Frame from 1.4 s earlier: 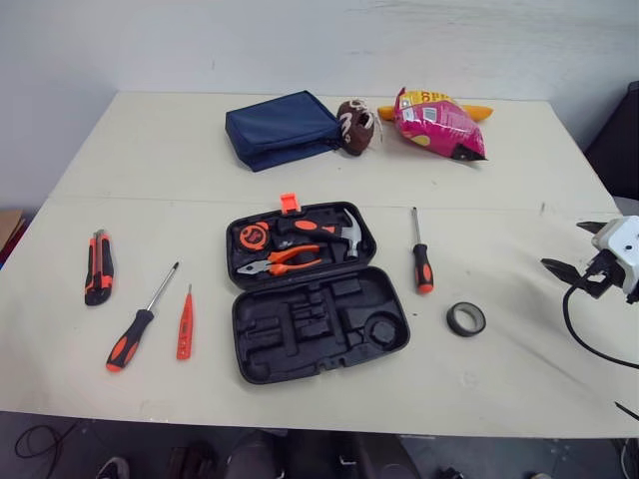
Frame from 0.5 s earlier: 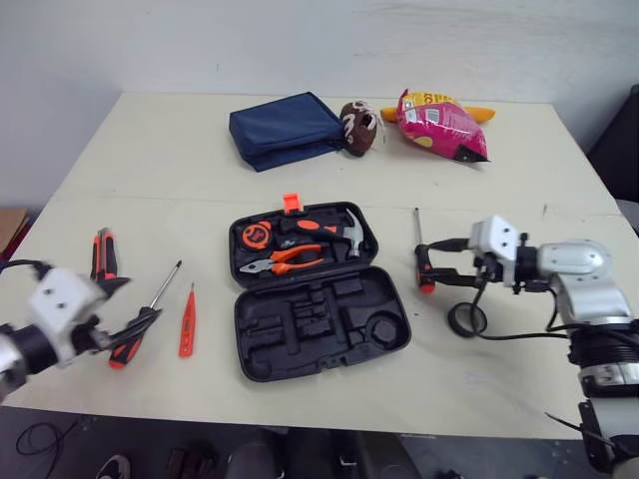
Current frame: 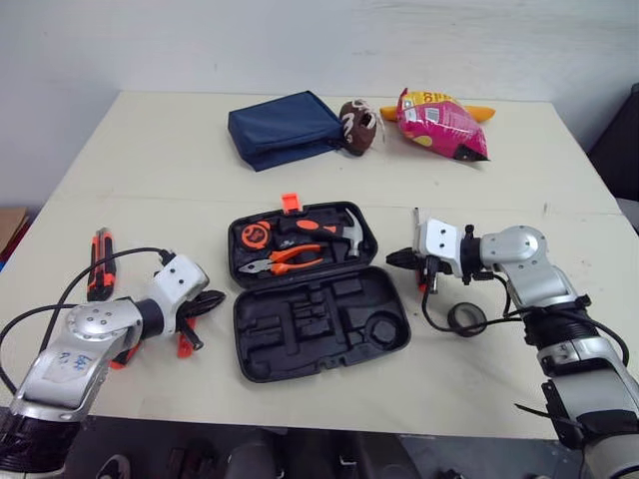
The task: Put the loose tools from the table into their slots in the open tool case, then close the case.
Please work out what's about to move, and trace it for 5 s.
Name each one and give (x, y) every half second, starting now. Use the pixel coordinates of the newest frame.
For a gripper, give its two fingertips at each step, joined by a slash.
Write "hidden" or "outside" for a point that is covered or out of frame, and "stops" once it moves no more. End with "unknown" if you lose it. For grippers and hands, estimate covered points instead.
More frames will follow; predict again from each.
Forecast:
black tool case: (313, 289) (319, 291) (325, 293) (332, 295) (328, 295) (324, 295) (318, 295) (315, 295) (323, 295) stops
Phillips screwdriver: (143, 318) (150, 315) (157, 312) (165, 308) (159, 311) (153, 314) (146, 317) (141, 321) (150, 315) (143, 317) (193, 294)
flathead screwdriver: (422, 254) (429, 257) (436, 259) (442, 261) (437, 260) (431, 258) (423, 255) (420, 254) (429, 257) stops
orange voltage tester pen: (187, 323) (193, 320) (200, 317) (207, 314) (202, 317) (197, 319) (190, 322) (186, 325) (194, 320) stops
orange and black utility knife: (102, 266) (111, 262) (119, 258) (128, 253) (121, 257) (114, 261) (105, 265) (99, 268) (111, 261) stops
left gripper: (222, 293)/(225, 296) (235, 287)/(238, 291) (249, 281)/(251, 286) (263, 275)/(265, 280) outside outside outside (2, 304)/(40, 323) (94, 317)/(138, 326) (114, 329)/(142, 334) (173, 298)/(188, 312)
right gripper: (387, 256)/(386, 261) (390, 266)/(390, 271) (393, 276)/(393, 281) (395, 285)/(396, 291) (476, 289)/(462, 302) (557, 293)/(527, 313) (619, 297)/(578, 323) (523, 237)/(495, 276) (415, 245)/(408, 307) (409, 255)/(403, 317) (417, 255)/(410, 314)

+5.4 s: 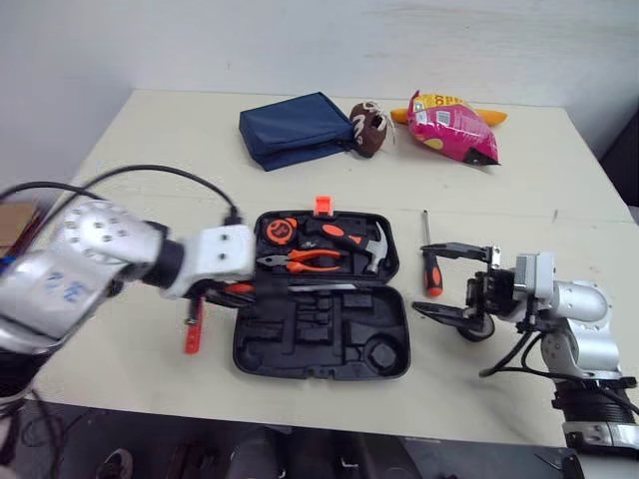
Phillips screwdriver: (285, 289) (294, 292) (302, 293) (303, 292) (302, 288) (303, 288) (306, 291) (310, 293) (305, 295) stops
left gripper: (254, 282)/(256, 302) (267, 284)/(268, 302) (278, 284)/(278, 301) (282, 282)/(282, 300) (296, 274)/(294, 289) (308, 278)/(305, 283) (317, 287)/(314, 292) (318, 258)/(313, 265) (91, 273)/(133, 305) (63, 261)/(112, 291) (98, 263)/(141, 299)
right gripper: (419, 247)/(411, 304) (417, 251)/(409, 308) (415, 254)/(407, 311) (416, 257)/(408, 313) (420, 269)/(412, 325) (421, 266)/(412, 320) (421, 262)/(410, 316) (450, 243)/(427, 295) (573, 287)/(528, 320) (537, 272)/(497, 303) (505, 267)/(470, 292)

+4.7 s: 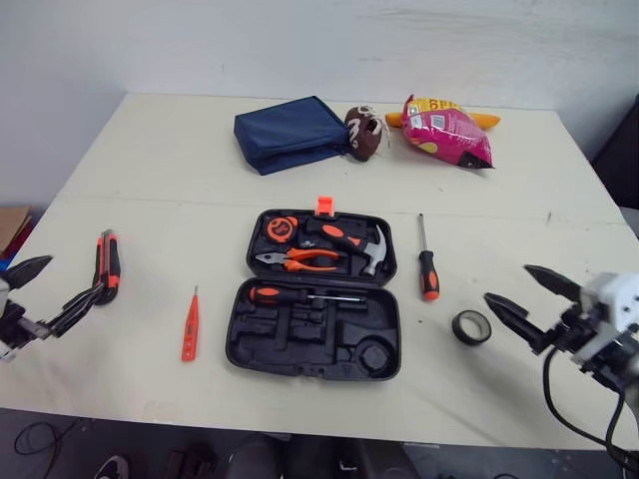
flathead screwdriver: (426, 260) (425, 258) (423, 256) (419, 252) (390, 219) (316, 310) (321, 310) (325, 309) stops
orange and black utility knife: (107, 267) (104, 268) (100, 269) stops
left gripper: (52, 256)/(104, 285) (129, 267)/(166, 308) (206, 278)/(227, 330) (268, 286)/(278, 348) (246, 276)/(257, 339) (210, 302)/(223, 365) stops
right gripper: (523, 266)/(484, 295) (494, 268)/(461, 289) (464, 269)/(437, 283) (440, 268)/(417, 278) (419, 233)/(401, 250) (355, 304)/(349, 326) (357, 303)/(353, 324) (359, 302)/(356, 322) (360, 301)/(358, 322) (363, 301)/(361, 328) (350, 301)/(348, 326)

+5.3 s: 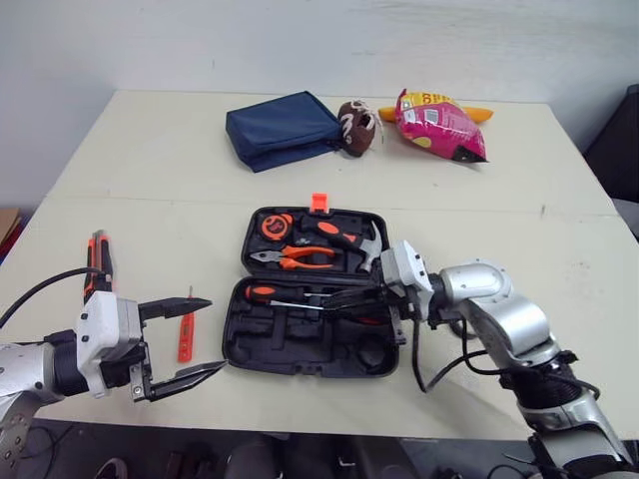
orange voltage tester pen: (187, 327) (185, 328) (185, 328) (187, 327) (183, 329) (186, 327) (188, 326) (189, 324) (192, 323) (198, 298) (222, 283)
orange and black utility knife: (99, 269) (96, 271) (97, 272) (100, 268) (95, 272) (98, 269) (101, 267) (104, 266) (109, 266) (113, 264) (113, 263)
left gripper: (213, 301)/(228, 361) (214, 297)/(231, 354) (211, 299)/(227, 354) (165, 277)/(193, 325) outside outside (117, 307)/(168, 320) (167, 326)/(217, 331) (178, 332)/(204, 331) (185, 303)/(201, 308) (206, 282)/(215, 295)
right gripper: (324, 301)/(323, 311) (318, 306)/(318, 313) (315, 309)/(315, 316) (356, 264)/(355, 272) (543, 272)/(515, 303) (506, 250)/(483, 294) (413, 235)/(404, 290) (384, 253)/(386, 317) (381, 260)/(385, 324) (393, 263)/(397, 326) (407, 269)/(409, 330)

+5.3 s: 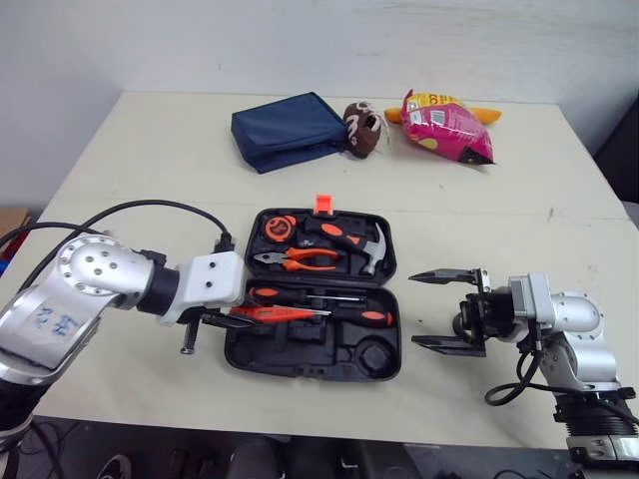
orange voltage tester pen: (279, 314) (283, 317) (282, 318) (277, 318) (280, 317) (280, 317) (280, 318) (280, 321) (283, 327) stops
left gripper: (252, 307)/(256, 323) (266, 310)/(268, 323) (266, 311)/(268, 325) (261, 309)/(264, 327) (265, 302)/(266, 326) (270, 295)/(264, 319) (282, 301)/(276, 307) (290, 310)/(279, 316) (292, 313)/(279, 320) (290, 313)/(276, 321) (291, 320)/(279, 328)

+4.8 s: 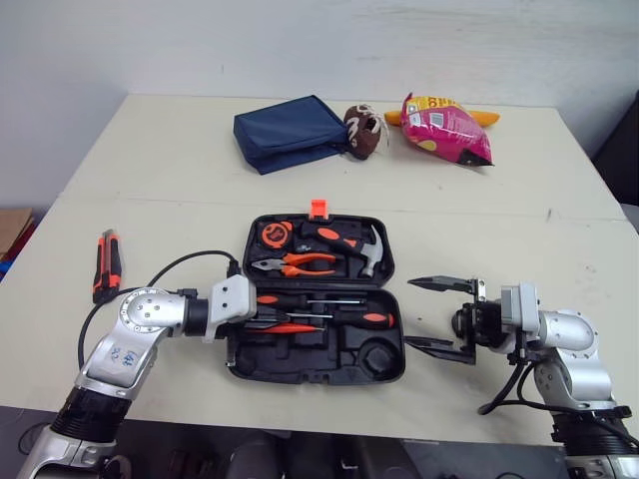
orange and black utility knife: (107, 267) (107, 268) (109, 268) (107, 268) (106, 268) (96, 273) (104, 267) (106, 266) (101, 268) (129, 238) (242, 291)
left gripper: (292, 317)/(279, 323) (290, 324)/(278, 333) (265, 321)/(261, 331) (153, 300)/(176, 317) (41, 278)/(92, 302) (7, 292)/(22, 319) (29, 284)/(75, 282) (70, 269)/(118, 266) (85, 267)/(116, 268) (117, 241)/(140, 251) (223, 292)/(235, 312)
right gripper: (407, 280)/(403, 338) (406, 283)/(403, 340) (423, 283)/(417, 339) (506, 282)/(487, 330) (589, 281)/(557, 321) (582, 279)/(547, 315) (465, 252)/(444, 299) (402, 246)/(393, 303) (388, 239)/(379, 299) (393, 245)/(386, 306) (410, 268)/(409, 329)

